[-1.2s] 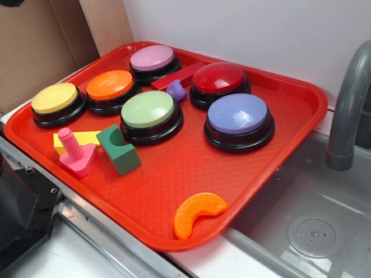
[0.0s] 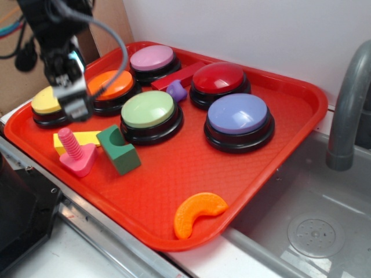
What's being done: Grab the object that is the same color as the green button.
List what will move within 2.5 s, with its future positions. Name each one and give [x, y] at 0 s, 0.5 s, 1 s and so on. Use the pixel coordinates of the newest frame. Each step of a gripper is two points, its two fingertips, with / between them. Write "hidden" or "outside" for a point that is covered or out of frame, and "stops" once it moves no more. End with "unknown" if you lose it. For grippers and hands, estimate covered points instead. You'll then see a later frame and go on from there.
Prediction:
green arch block: [119, 149] [119, 149] [119, 149] [116, 144] [113, 139] [110, 133]
robot's right gripper: [82, 71]/[90, 102] [111, 116]/[119, 150] [128, 135]/[134, 170] [134, 151]/[139, 183] [135, 160]/[138, 177] [134, 139]/[140, 153]

